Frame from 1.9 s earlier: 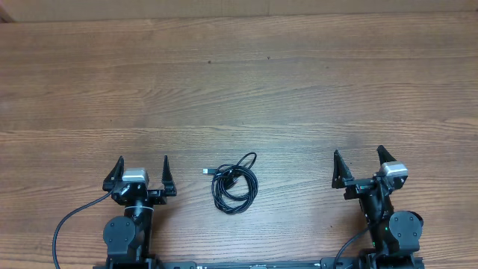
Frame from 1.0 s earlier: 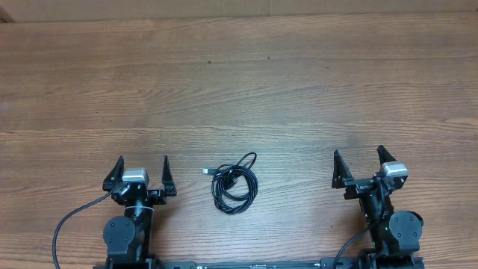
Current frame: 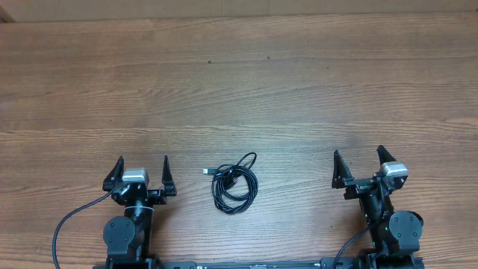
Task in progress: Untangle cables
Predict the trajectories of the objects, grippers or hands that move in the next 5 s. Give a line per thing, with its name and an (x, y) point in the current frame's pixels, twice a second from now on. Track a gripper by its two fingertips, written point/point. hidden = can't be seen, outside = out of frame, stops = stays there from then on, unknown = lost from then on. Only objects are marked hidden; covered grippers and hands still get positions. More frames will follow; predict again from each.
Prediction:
robot's left gripper: (125, 159)/(165, 157) (125, 159)/(165, 157) (125, 159)/(165, 157) (125, 163)/(165, 161) (125, 164)/(165, 162) (131, 158)/(169, 157) (138, 154)/(175, 154) (145, 155)/(180, 156) (153, 153)/(187, 156) (157, 155)/(191, 159) (169, 154)/(201, 161)

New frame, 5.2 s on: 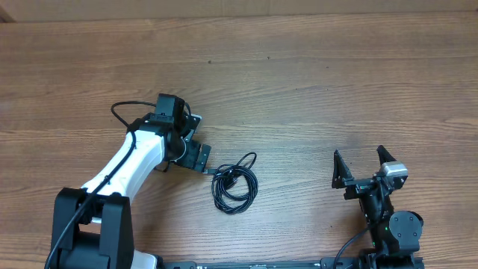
robot's left gripper: (174, 153)/(206, 162) (183, 146)/(213, 156) (190, 151)/(220, 159) (193, 156)/(223, 163) stops

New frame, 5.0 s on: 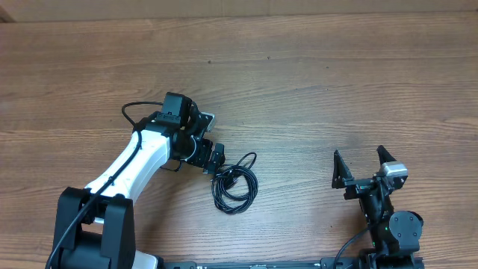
black cable bundle: (235, 185) (235, 185) (235, 185) (235, 185) (235, 185) (235, 185) (238, 184) (244, 184) (258, 172) (251, 160) (251, 160)
robot's left gripper: (194, 153)/(223, 161) (194, 152)/(223, 160) (206, 159)/(231, 170) (199, 175)/(226, 186) (200, 184)/(233, 192) (210, 182)/(243, 190) (220, 184)/(234, 187) (229, 181)/(230, 182) (246, 170)/(246, 170) (242, 159)/(242, 159) (244, 157)/(244, 157)
robot's right gripper: (338, 152)/(377, 147) (338, 152)/(377, 147) (338, 152)/(377, 147) (338, 152)/(377, 147) (338, 152)/(377, 147) (336, 152)/(374, 147) (331, 155)/(368, 146) (326, 158)/(362, 147) (317, 169)/(347, 157) (317, 174)/(348, 163) (296, 167)/(318, 160)

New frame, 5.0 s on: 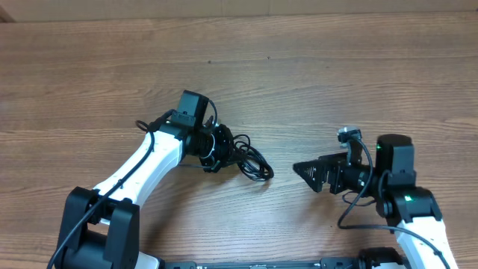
black cable bundle: (251, 160) (246, 156) (255, 137) (256, 117) (259, 112) (265, 116) (265, 122) (261, 127) (255, 132) (256, 135) (261, 135)
robot's left gripper: (244, 157)/(244, 157) (238, 152)/(238, 152) (248, 132)/(248, 132) (237, 109)/(237, 109) (254, 106)/(254, 106) (264, 112)/(264, 112) (268, 116)/(268, 115) (263, 119)/(263, 119) (245, 116)/(245, 116) (243, 118)/(244, 118) (252, 120)/(252, 120)
robot's right gripper: (296, 167)/(318, 160) (286, 177)/(303, 157) (278, 167)/(293, 150) (281, 149)/(290, 156) (274, 133)/(281, 147) (277, 130)/(282, 141) (282, 131)/(283, 134) (282, 137)/(282, 137) (282, 153)/(282, 153) (272, 144)/(286, 149) (272, 146)/(281, 149)

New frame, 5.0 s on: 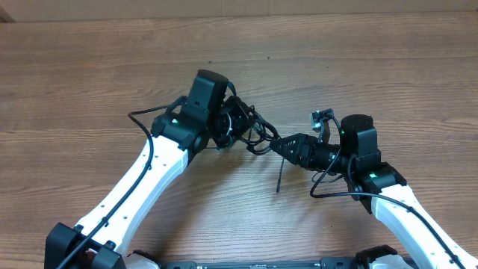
black cable bundle: (261, 135) (270, 133) (274, 137) (277, 144) (286, 152) (293, 150) (267, 138) (257, 139) (254, 144) (257, 146) (261, 146)
robot's left gripper: (252, 120)/(252, 120) (264, 121)/(264, 121) (264, 123)/(264, 123) (256, 126)/(256, 126) (228, 126)/(228, 126) (215, 133)/(216, 132) (210, 139)/(213, 136) (221, 131)/(232, 122) (230, 133)/(240, 124) (241, 126)/(249, 124) (255, 134)/(269, 138)
robot's right gripper: (272, 146)/(281, 149) (273, 148)/(277, 150) (288, 156)/(288, 156) (303, 163)/(303, 163) (314, 166)/(314, 166) (313, 161)/(313, 161) (269, 127)/(269, 127) (267, 151)/(267, 151) (269, 164)/(269, 164) stops

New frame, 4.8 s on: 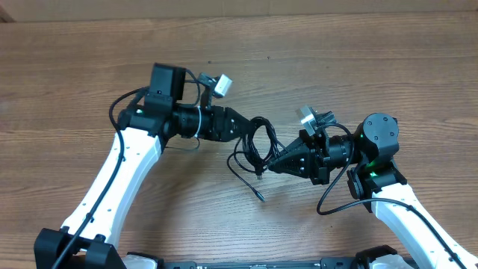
black cable bundle: (258, 146) (264, 144) (265, 143) (261, 141) (251, 137) (248, 137) (245, 136) (250, 135) (265, 134) (265, 137) (249, 137)
robot's left gripper: (247, 128)/(255, 128) (246, 127)/(265, 132) (258, 129)/(266, 132) (253, 129)/(253, 129) (234, 127)/(234, 127) (232, 129)/(233, 129) (225, 127)/(226, 127) (222, 123)/(222, 123) (244, 126)/(245, 126) (251, 131)/(252, 131) (236, 130)/(237, 130)
robot's right gripper: (269, 164)/(269, 164) (269, 164)/(269, 164) (268, 166)/(268, 166) (267, 165)/(266, 162) (271, 149)/(272, 149) (291, 149)/(293, 149) (301, 145)/(318, 154) (284, 150)/(306, 155) (288, 147)/(311, 152) (295, 145)/(321, 152) (307, 153)/(334, 164)

